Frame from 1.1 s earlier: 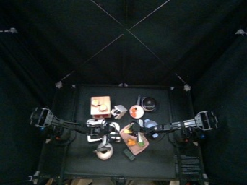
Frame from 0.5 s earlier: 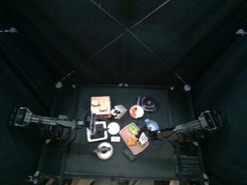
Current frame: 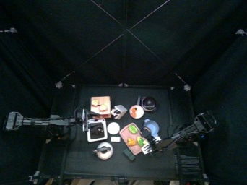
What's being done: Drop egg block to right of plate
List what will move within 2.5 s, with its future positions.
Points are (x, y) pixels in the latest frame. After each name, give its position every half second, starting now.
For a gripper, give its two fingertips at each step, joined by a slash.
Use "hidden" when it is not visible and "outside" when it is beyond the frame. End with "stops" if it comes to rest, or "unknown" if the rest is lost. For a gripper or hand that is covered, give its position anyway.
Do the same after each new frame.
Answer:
yellow egg block: (142, 139) hidden hidden hidden (153, 141) (153, 141)
robot's left gripper: (100, 114)/(100, 124) (100, 117)/(100, 126) (100, 118)/(100, 127) stops
robot's right gripper: (143, 146)/(147, 143) (152, 142)/(157, 140) (151, 141)/(156, 141) (150, 140)/(155, 140) (149, 143)/(155, 143) (150, 145)/(156, 145)

